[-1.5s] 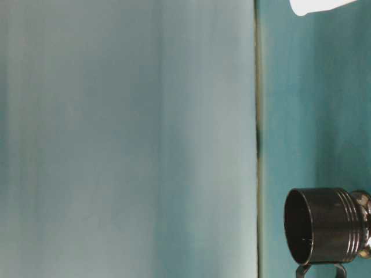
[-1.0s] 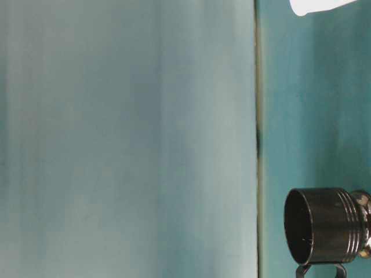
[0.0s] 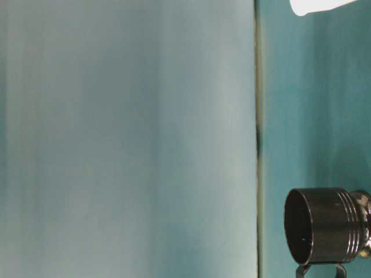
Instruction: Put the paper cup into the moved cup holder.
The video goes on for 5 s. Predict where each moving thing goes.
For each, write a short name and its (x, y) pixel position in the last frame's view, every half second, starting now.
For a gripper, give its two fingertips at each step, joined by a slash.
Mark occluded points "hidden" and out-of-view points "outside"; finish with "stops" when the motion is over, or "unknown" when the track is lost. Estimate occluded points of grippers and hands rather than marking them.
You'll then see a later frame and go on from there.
black metal cup holder with handle: (329, 228) (329, 228) (329, 228) (329, 228) (328, 227) (327, 226) (317, 207) (292, 160) (279, 119) (312, 116) (330, 120)
right gripper: outside outside outside outside outside outside (298, 246)/(309, 249) (273, 199)/(283, 201) (259, 158)/(268, 161) (289, 157)/(299, 159) (312, 161)/(322, 163)

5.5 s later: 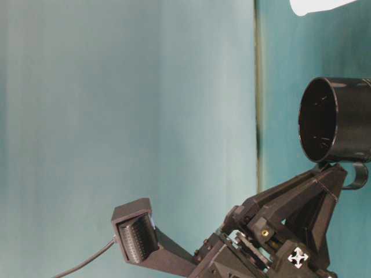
right gripper: (332, 165)/(343, 167) (334, 160)/(345, 162) (328, 163)/(363, 163) (313, 179)/(345, 183) (285, 226)/(311, 239) (278, 243)/(302, 259) (279, 246)/(302, 264) stops

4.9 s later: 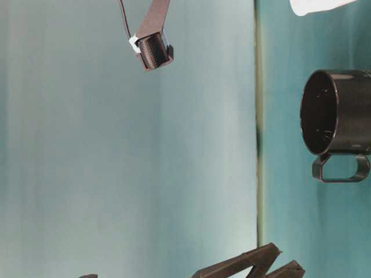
white paper cup: (321, 3) (305, 1) (227, 8) (183, 72) (223, 109) (269, 112) (293, 113) (300, 112) (305, 111) stops
left gripper: outside outside outside (159, 65)/(158, 65) (207, 103)/(205, 102) (258, 107)/(255, 106) (285, 108)/(281, 108) (294, 107)/(290, 108) (299, 110)/(292, 108) (291, 117)/(279, 106) (258, 115)/(250, 102)

